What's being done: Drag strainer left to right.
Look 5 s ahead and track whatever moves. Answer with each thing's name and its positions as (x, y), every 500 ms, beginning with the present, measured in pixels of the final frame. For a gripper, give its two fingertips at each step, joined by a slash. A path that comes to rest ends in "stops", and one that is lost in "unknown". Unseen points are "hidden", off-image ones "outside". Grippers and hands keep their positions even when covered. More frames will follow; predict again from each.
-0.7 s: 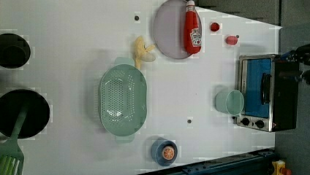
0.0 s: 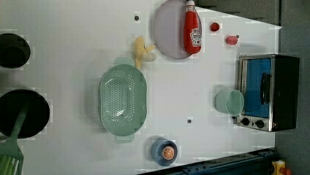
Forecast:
green oval strainer: (123, 100) (123, 100) (123, 100) (123, 100) (125, 103) (126, 104) (136, 102) (153, 99) (170, 98) (185, 97) (199, 96)
black robot gripper: outside outside (158, 111)/(175, 133) (136, 103)/(145, 127) (129, 101)/(134, 124) (132, 96)/(136, 119) (142, 92)/(144, 115) (157, 90)/(158, 111) (173, 88)/(174, 109) (187, 87)/(188, 108) (199, 86)/(201, 106)

